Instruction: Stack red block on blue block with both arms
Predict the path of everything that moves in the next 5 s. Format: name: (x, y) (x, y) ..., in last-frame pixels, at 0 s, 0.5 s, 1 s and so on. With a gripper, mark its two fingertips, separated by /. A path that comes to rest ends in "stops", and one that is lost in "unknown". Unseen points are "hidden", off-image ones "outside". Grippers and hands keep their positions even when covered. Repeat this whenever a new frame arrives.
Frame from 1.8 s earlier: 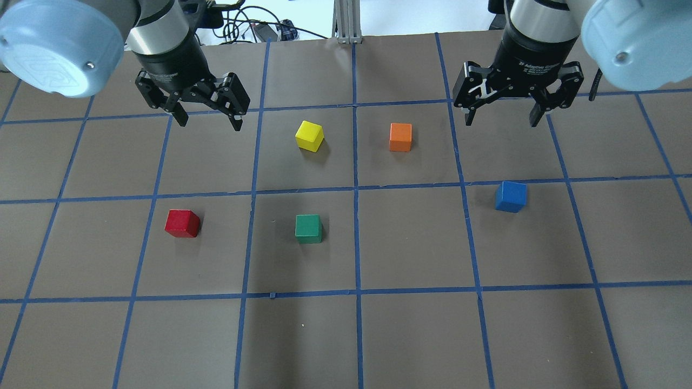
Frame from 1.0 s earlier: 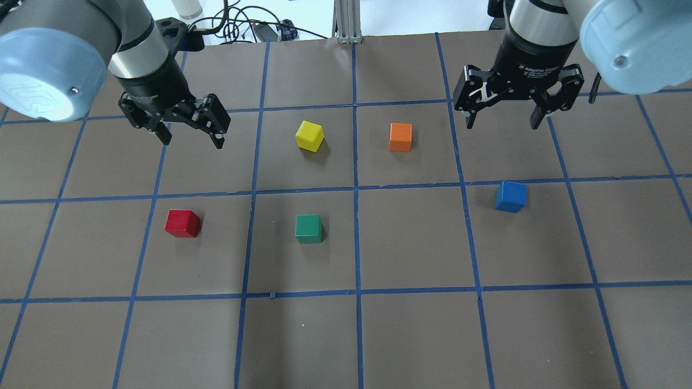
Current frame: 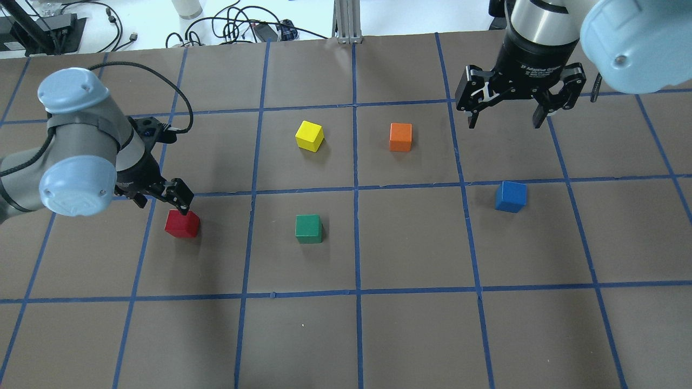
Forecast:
red block: (183, 224) (183, 224) (183, 224) (178, 213) (205, 186) (271, 171) (339, 189) (369, 204) (377, 211) stops
robot's left gripper: (145, 205)/(184, 211) (155, 220)/(192, 225) (160, 223)/(195, 227) (165, 215)/(186, 218) (178, 183)/(201, 185) (257, 171)/(281, 171) (334, 191)/(359, 191) (360, 207)/(384, 206) (363, 212)/(386, 212) (352, 201)/(392, 200) (305, 165)/(350, 160)
robot's right gripper: (474, 125)/(533, 125) (474, 124)/(533, 125) (474, 125)/(533, 126) (474, 125)/(533, 126) (474, 125)/(533, 125) (476, 123)/(536, 124) (482, 121)/(542, 122) (487, 120)/(546, 122) stops

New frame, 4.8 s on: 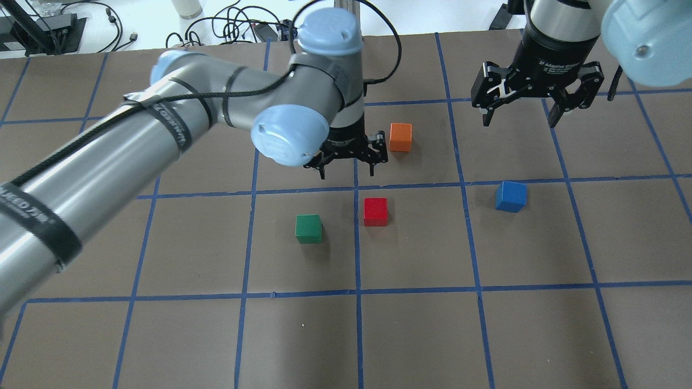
red block: (375, 212) (375, 212) (375, 212) (375, 212) (375, 212) (375, 212) (375, 212) (375, 212) (375, 212) (378, 204) (421, 180)
robot's left gripper: (325, 177)/(369, 174) (292, 159)/(338, 153) (306, 148)/(354, 142) (247, 118)/(300, 111) (172, 116)/(224, 111) (168, 137)/(219, 134) (164, 142)/(214, 141) (165, 147)/(215, 146) stops
robot's right gripper: (488, 123)/(548, 124) (489, 125)/(548, 126) (486, 127)/(545, 128) (472, 137)/(528, 140) (413, 157)/(463, 163) (380, 187)/(425, 193) (356, 198)/(397, 204) (357, 203)/(397, 208) (359, 209)/(396, 213) (367, 206)/(391, 209) (404, 175)/(430, 178)

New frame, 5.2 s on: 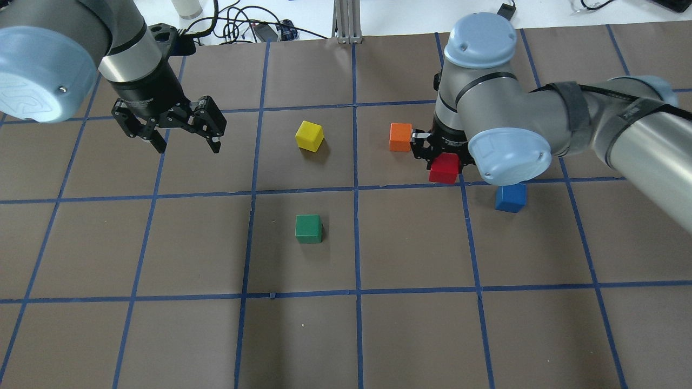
red block: (444, 168) (501, 166) (537, 166) (549, 166) (554, 171) (545, 175) (533, 179) (527, 185) (525, 188) stops
robot's right gripper: (431, 166)/(457, 170) (487, 165)/(515, 167) (524, 166)/(552, 168) (532, 166)/(560, 167) (538, 169)/(566, 171) (530, 175)/(558, 178) (518, 177)/(544, 181) (513, 182)/(539, 187) (511, 187)/(536, 191) (507, 185)/(540, 191) (513, 165)/(558, 172)

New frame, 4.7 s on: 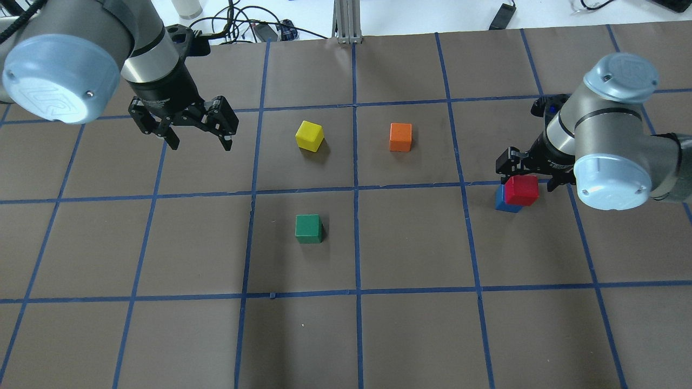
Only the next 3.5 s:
robot's right gripper: (505, 181)/(546, 188) (523, 152)/(570, 159) (537, 134)/(592, 139) (556, 121)/(620, 123) (573, 112)/(643, 114) (565, 117)/(640, 115) (563, 107)/(637, 104) (550, 97)/(619, 95)

